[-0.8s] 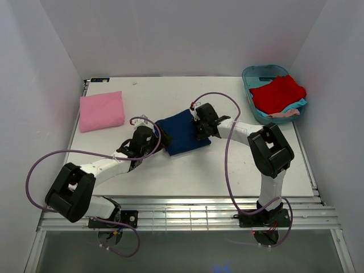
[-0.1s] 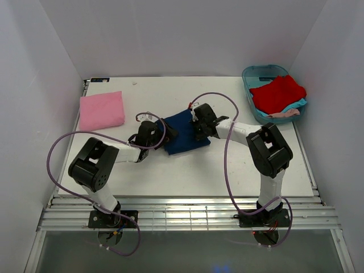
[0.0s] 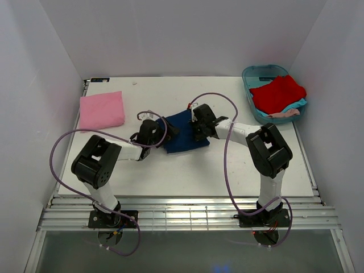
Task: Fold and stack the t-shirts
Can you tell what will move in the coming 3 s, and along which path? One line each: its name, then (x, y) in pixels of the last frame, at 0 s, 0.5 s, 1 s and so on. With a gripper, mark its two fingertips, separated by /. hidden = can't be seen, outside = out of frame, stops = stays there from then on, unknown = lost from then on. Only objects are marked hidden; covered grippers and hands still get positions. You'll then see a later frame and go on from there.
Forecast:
folded navy blue t-shirt: (183, 132) (174, 127) (164, 121) (136, 108) (117, 104) (107, 107) (105, 111)
robot's left gripper: (168, 139)/(179, 131) (183, 136)/(183, 136) (171, 128)/(172, 128) (134, 104)/(135, 104) (112, 97)/(113, 96) (97, 104)/(99, 103) (74, 103)/(91, 97)
robot's right gripper: (195, 137)/(195, 137) (193, 138)/(193, 138) (194, 138)/(194, 138) (199, 137)/(199, 137) (202, 140)/(202, 140) (202, 143)/(202, 143) (204, 145)/(207, 143)

